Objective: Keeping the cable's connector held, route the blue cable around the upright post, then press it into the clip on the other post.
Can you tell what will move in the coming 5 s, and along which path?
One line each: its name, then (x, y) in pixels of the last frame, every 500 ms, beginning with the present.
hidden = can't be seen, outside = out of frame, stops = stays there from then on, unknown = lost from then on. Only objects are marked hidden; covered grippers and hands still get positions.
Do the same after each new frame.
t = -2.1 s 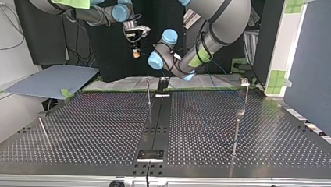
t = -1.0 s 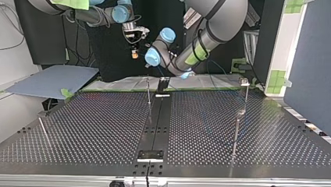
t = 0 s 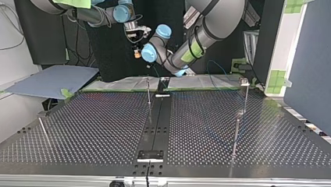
robot's left gripper: (148, 65) (150, 66) (154, 70) (156, 75) (157, 77) (158, 76) (160, 80) (160, 80) (158, 79) (155, 82) (156, 83)
robot's right gripper: (138, 54) (138, 54) (137, 59) (133, 65) (130, 69) (129, 72) (127, 73) (123, 74) (118, 76) (118, 78) (117, 79)

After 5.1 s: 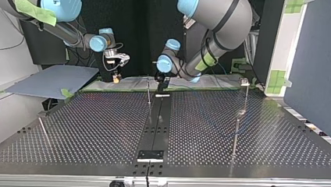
robot's left gripper: (157, 82) (160, 85) (156, 90) (158, 94) (160, 95) (161, 95) (164, 90) (156, 87) (153, 81) (151, 80) (150, 77)
robot's right gripper: (117, 79) (117, 81) (114, 83) (112, 85) stops

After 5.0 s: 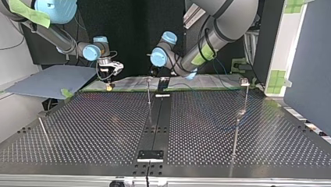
robot's left gripper: (150, 77) (150, 76) (151, 76) (155, 78) (164, 70) (169, 62) (171, 62) (173, 62) (178, 55) stops

